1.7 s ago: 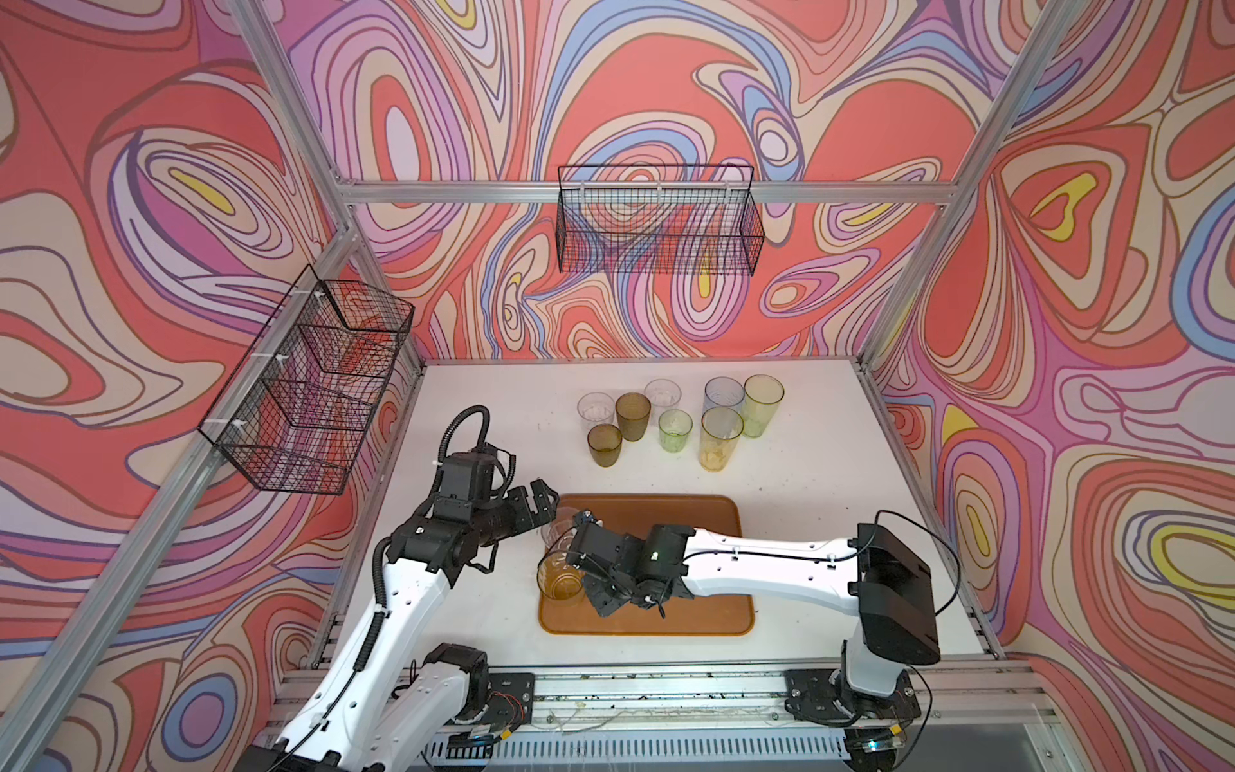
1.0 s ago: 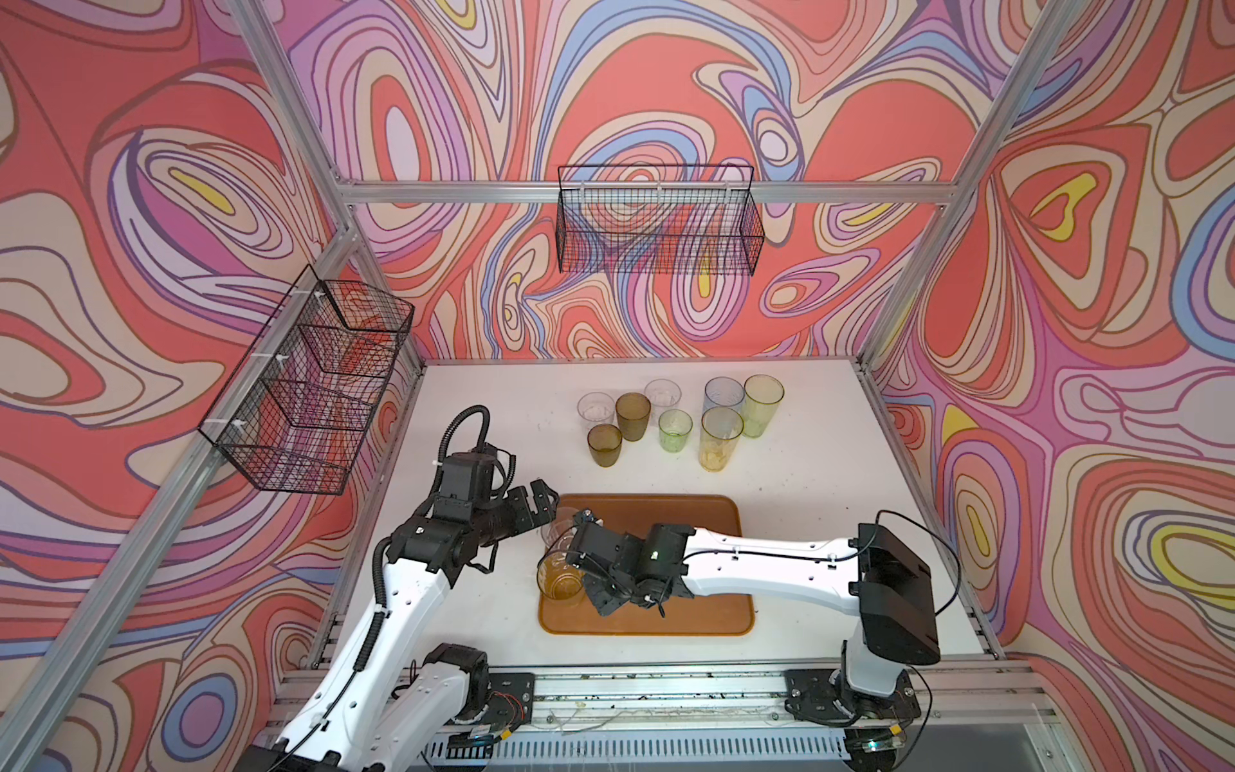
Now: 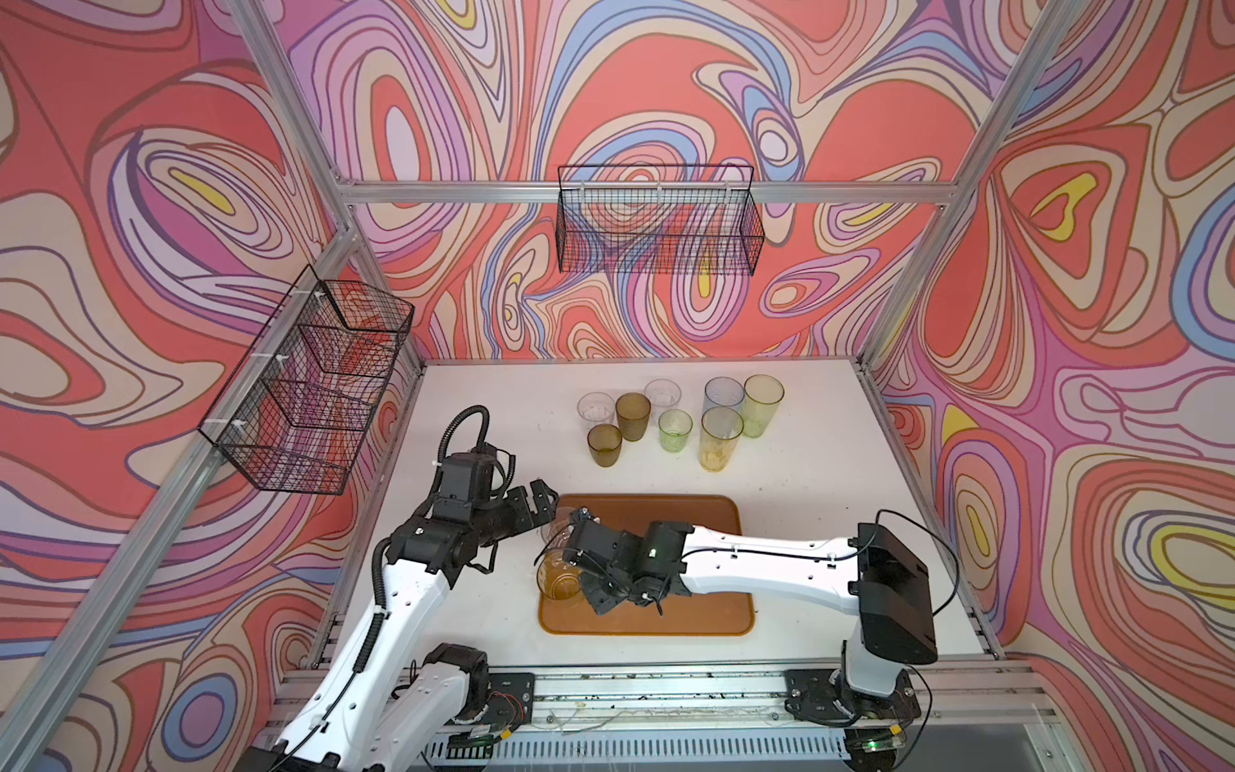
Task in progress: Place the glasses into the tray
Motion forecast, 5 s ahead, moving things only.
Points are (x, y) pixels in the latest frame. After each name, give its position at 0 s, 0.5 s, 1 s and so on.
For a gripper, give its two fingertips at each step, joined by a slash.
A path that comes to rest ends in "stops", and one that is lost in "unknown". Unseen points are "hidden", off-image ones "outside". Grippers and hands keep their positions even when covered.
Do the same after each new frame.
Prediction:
robot's left gripper: (513, 515)/(557, 498) (513, 515)/(557, 498) (513, 511)/(557, 493) (523, 491)/(570, 475) (548, 465)/(598, 455) (560, 446)/(598, 438) (577, 447)/(603, 442) (577, 443)/(596, 440) stops
robot's right gripper: (593, 586)/(601, 581) (594, 575)/(614, 563) (604, 570)/(650, 547) (642, 539)/(688, 524) (675, 530)/(716, 520) (676, 539)/(714, 528) (679, 545)/(715, 537) stops

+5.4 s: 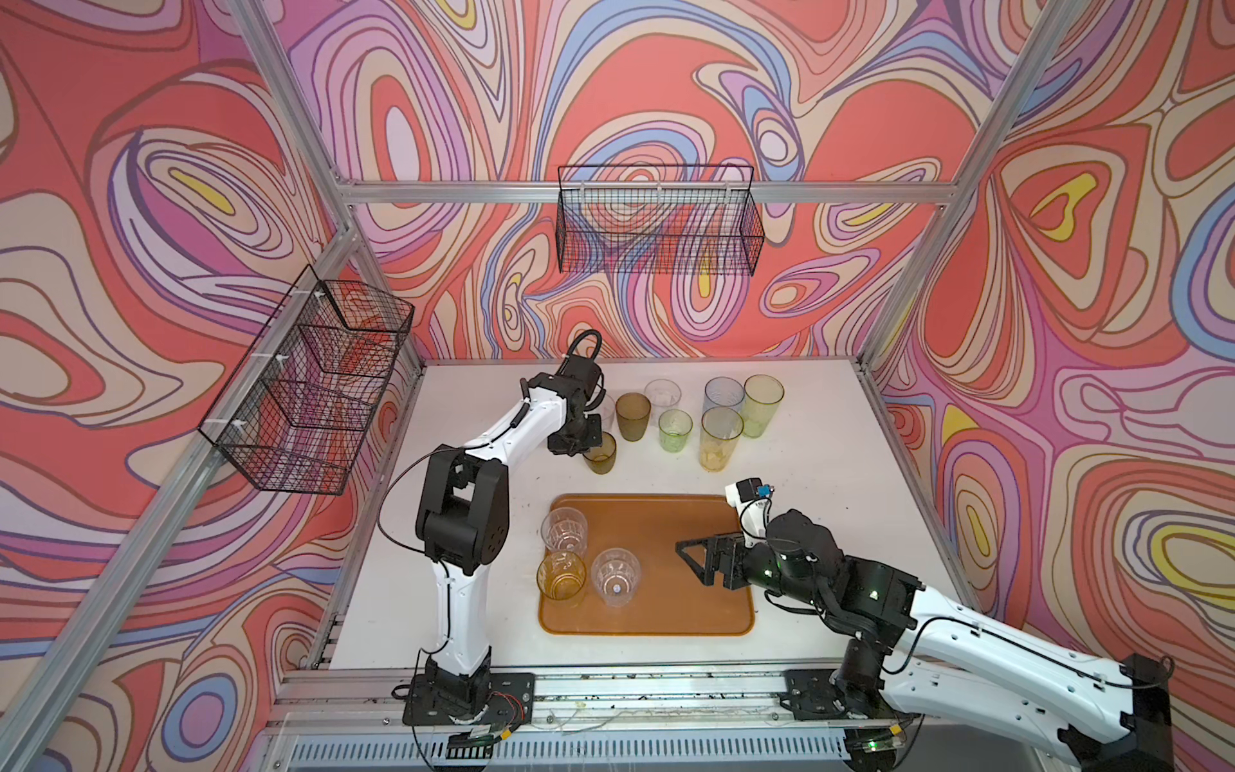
short amber glass: (600, 452) (602, 464) (603, 477) (607, 486) (615, 492) (622, 501) (624, 507) (621, 516) (620, 525) stops
robot's left gripper: (583, 449)/(586, 449) (581, 455)/(584, 455) (582, 475)/(585, 475) (588, 485)/(591, 485) (595, 487)/(598, 487) (602, 496)/(605, 497) (603, 502)/(606, 503) (600, 511)/(603, 512) (602, 521)/(605, 521) stops

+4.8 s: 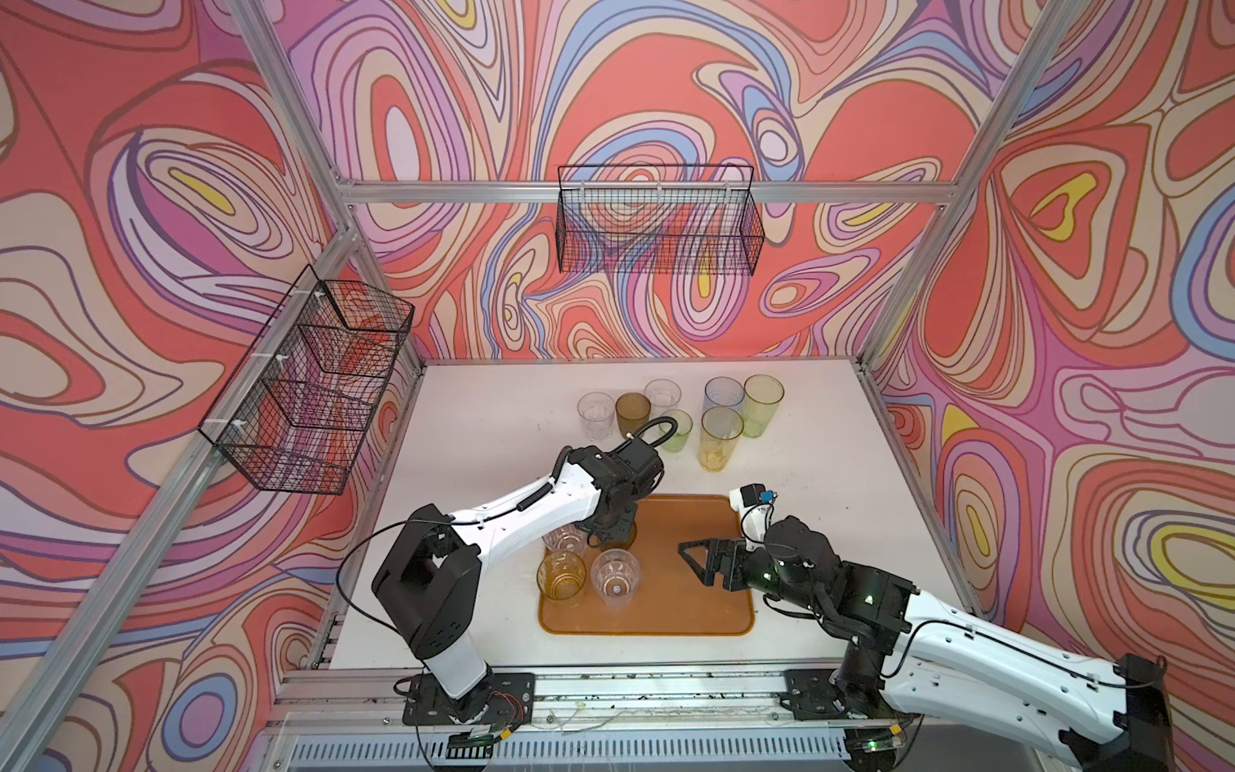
clear faceted glass: (596, 415) (596, 415) hidden (596, 415) (596, 415) (596, 415) (593, 416) (589, 416) (587, 414) (585, 423) (594, 452)
robot's left gripper: (597, 525)/(607, 528) (584, 513)/(616, 525) (585, 485)/(629, 497) (562, 444)/(610, 436) (563, 425)/(602, 411) (566, 408)/(584, 401) (567, 410)/(582, 405) (570, 412)/(576, 410) (571, 420)/(574, 419) (563, 419)/(566, 418) (571, 461)/(574, 460)
robot's right gripper: (680, 548)/(714, 545) (682, 547)/(715, 545) (683, 547)/(718, 545) (673, 536)/(711, 528) (666, 519)/(706, 507) (654, 522)/(694, 509) (646, 517)/(686, 507) (639, 514)/(679, 505) (637, 513)/(677, 507) (639, 502)/(676, 502) (669, 496)/(704, 499)

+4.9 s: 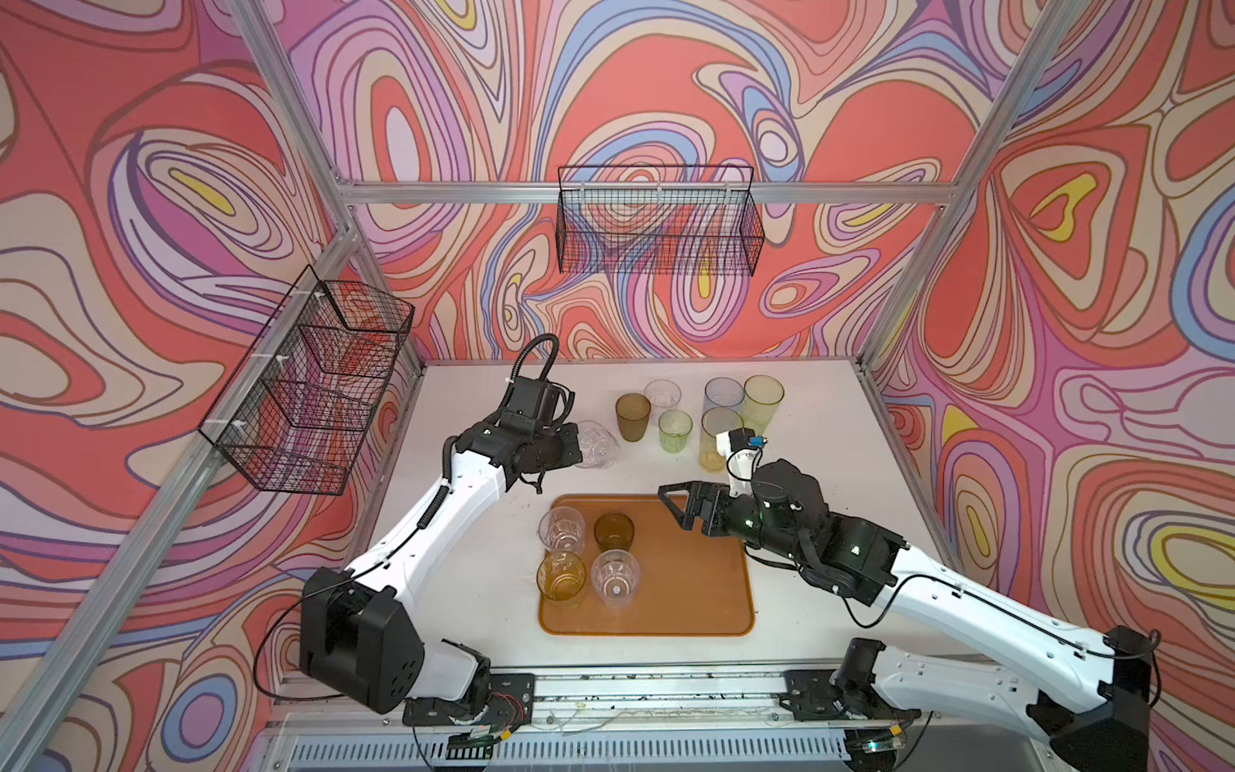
clear faceted glass: (592, 444) (600, 475) (623, 494) (639, 511) (662, 529) (675, 552) (670, 567) (668, 579) stops
robot's left gripper: (572, 448)/(575, 447) (575, 477)/(579, 477) (597, 491)/(601, 491) (612, 507)/(616, 508) (638, 522)/(642, 523) (653, 541)/(657, 542) (649, 557)/(652, 559) (648, 569)/(652, 570) stops
robot's right gripper: (660, 490)/(696, 492) (688, 512)/(722, 518) (699, 521)/(733, 529) (697, 534)/(726, 546) (712, 534)/(737, 548) (729, 534)/(758, 552) (737, 534)/(766, 554) stops

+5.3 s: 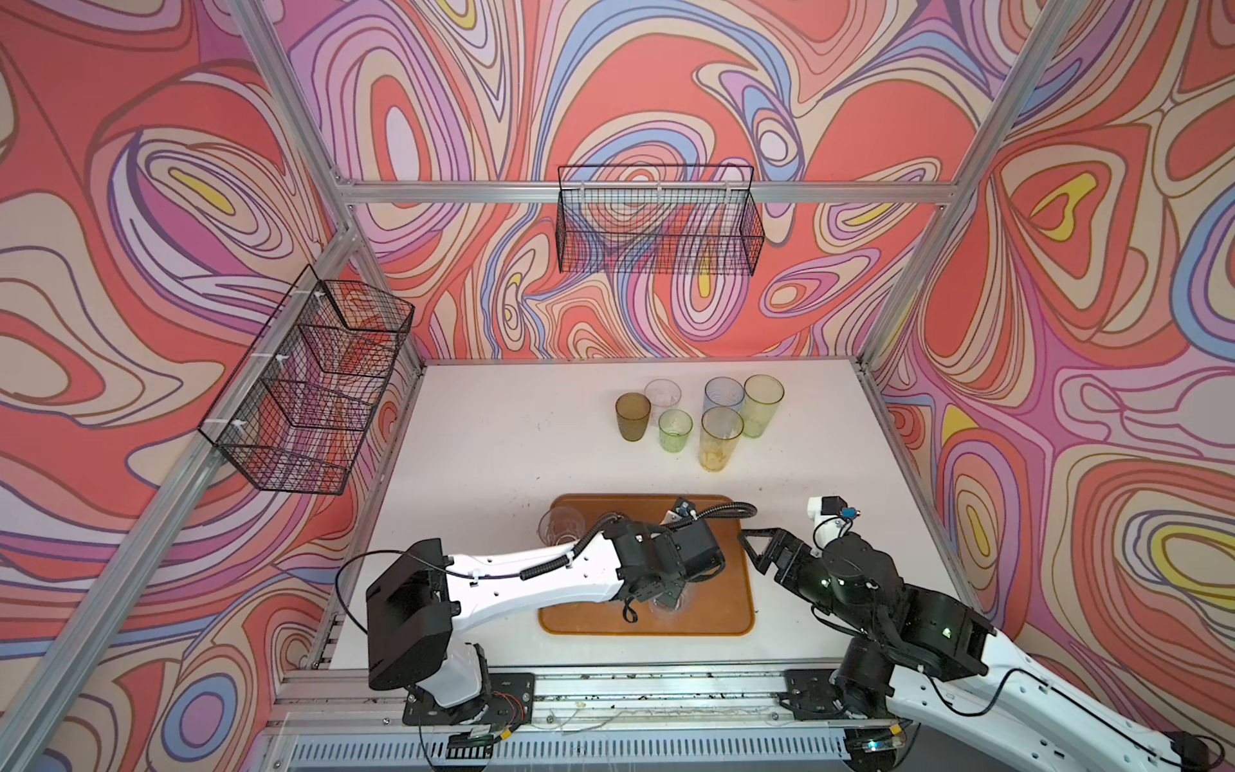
robot's left gripper: (650, 563)/(665, 572) (620, 522)/(667, 546) (567, 489)/(623, 505) (557, 495)/(611, 511) (531, 487)/(587, 502) (512, 486)/(570, 499) (536, 491)/(590, 509) stops
robot's right gripper: (741, 533)/(771, 553) (736, 535)/(769, 554) (715, 521)/(750, 537) (683, 489)/(723, 499) (625, 459)/(663, 461) (602, 415)/(628, 414) (606, 417)/(626, 412) (610, 420)/(624, 416) (613, 421)/(625, 416) (613, 424)/(624, 420) (615, 434)/(622, 431)

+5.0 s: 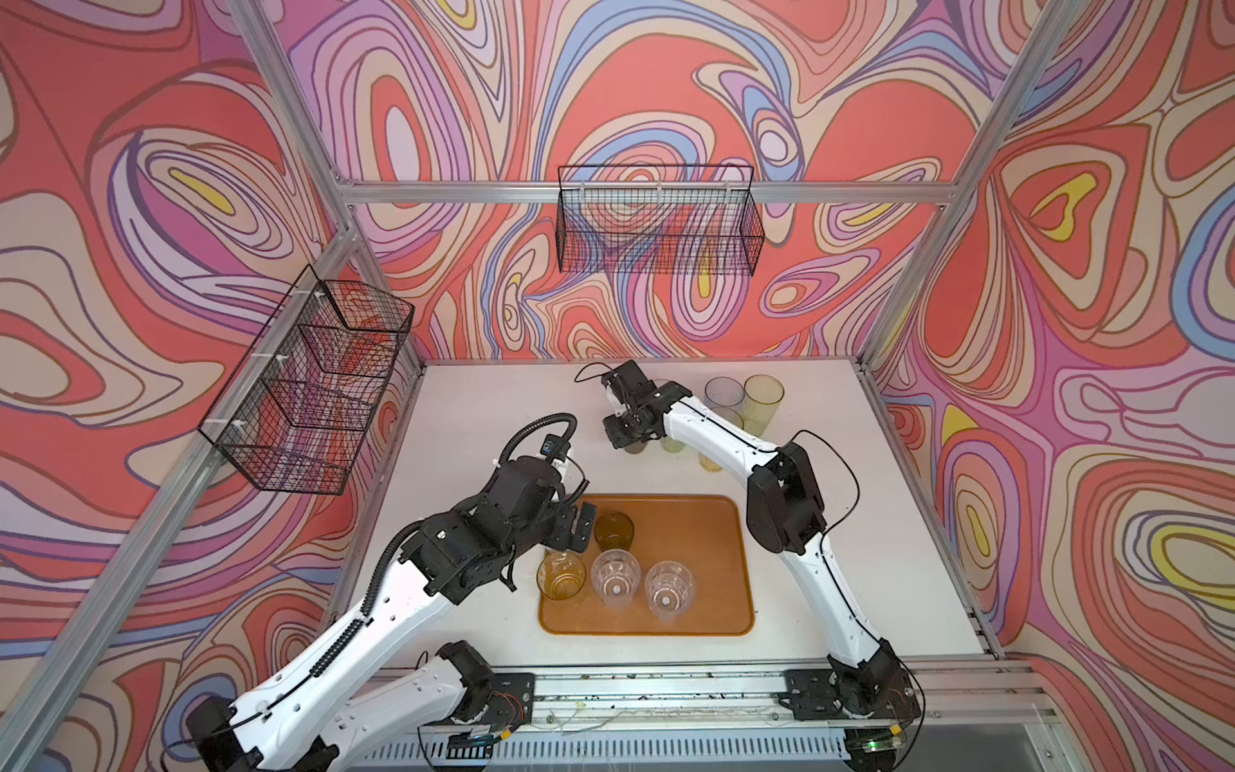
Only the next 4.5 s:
robot's left gripper: (541, 491)/(594, 510) (540, 491)/(594, 510) (539, 491)/(593, 510) (531, 488)/(585, 506) (526, 488)/(581, 506) (529, 489)/(584, 508) (530, 490)/(584, 509) (528, 511)/(581, 524) stops
robot's right gripper: (615, 434)/(622, 431) (616, 431)/(616, 431) (617, 431)/(617, 431) (616, 416)/(616, 416) (621, 441)/(621, 441) (655, 462)/(655, 461) (669, 496)/(669, 496) (668, 516)/(668, 516) (660, 526)/(660, 526) (653, 536)/(653, 536)

